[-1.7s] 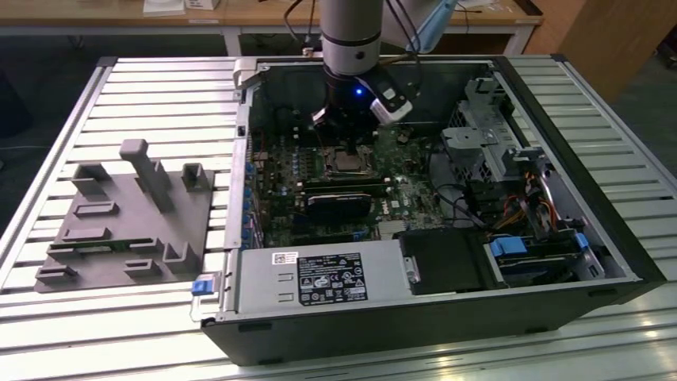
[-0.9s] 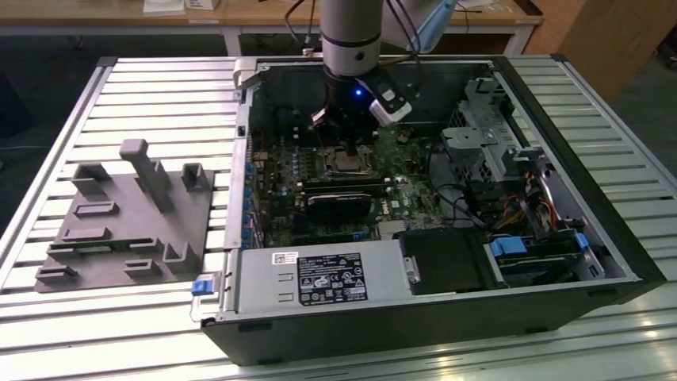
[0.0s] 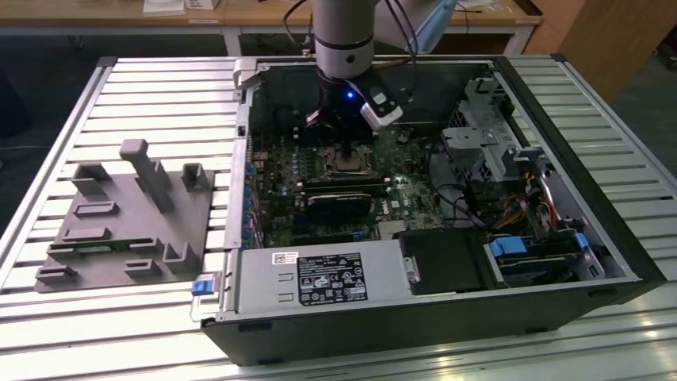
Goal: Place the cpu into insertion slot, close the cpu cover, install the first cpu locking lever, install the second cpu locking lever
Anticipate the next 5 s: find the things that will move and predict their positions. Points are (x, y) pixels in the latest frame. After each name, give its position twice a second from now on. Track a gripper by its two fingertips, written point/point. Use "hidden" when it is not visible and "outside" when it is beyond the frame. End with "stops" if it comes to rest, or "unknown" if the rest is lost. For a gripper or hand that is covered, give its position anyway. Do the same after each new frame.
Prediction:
gripper: (347, 160)/(347, 160) (341, 161)/(340, 161) (339, 162)/(339, 162) (335, 163)/(334, 163) stops

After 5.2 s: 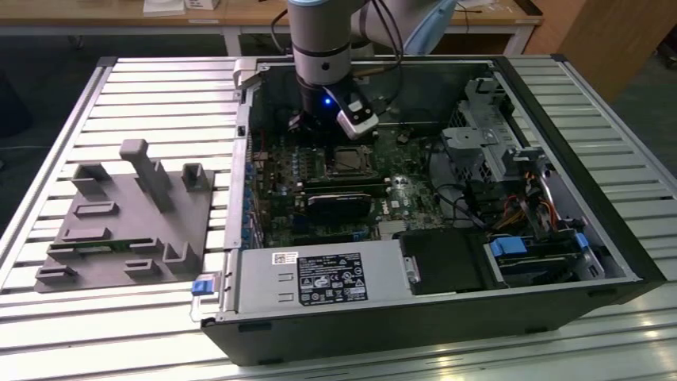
gripper: (332, 165)/(331, 165) (332, 163)/(331, 163) (332, 160)/(332, 160) (332, 155)/(332, 155) (332, 152)/(332, 152) (336, 152)/(336, 152) (344, 151)/(343, 151) (349, 151)/(349, 151) stops

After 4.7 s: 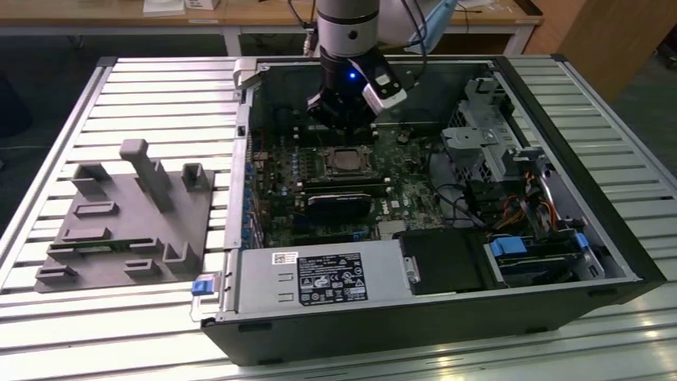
gripper: (350, 149)/(350, 150) (347, 150)/(347, 150) (341, 150)/(341, 150) (334, 151)/(334, 151) (330, 151)/(330, 151) (330, 149)/(330, 149) (330, 147)/(330, 147) (330, 146)/(330, 146) (326, 147)/(326, 147) (321, 147)/(320, 147) (316, 147)/(316, 147)

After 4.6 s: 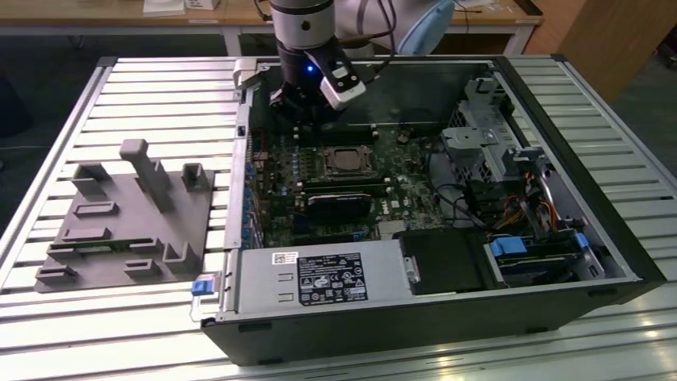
metal cpu locking lever: (318, 137) (318, 137) (318, 137) (318, 137) (319, 136) (320, 136) (321, 136) (326, 136) (333, 138) (340, 140) (340, 140)
gripper: (320, 147)/(319, 147) (316, 147)/(316, 147) (314, 144)/(314, 144) (312, 138)/(312, 139) (312, 135)/(311, 135) (311, 134)/(311, 134) (313, 134)/(313, 134) (322, 133)/(322, 134) (333, 133)/(333, 133) (343, 133)/(343, 133) (346, 134)/(346, 134)

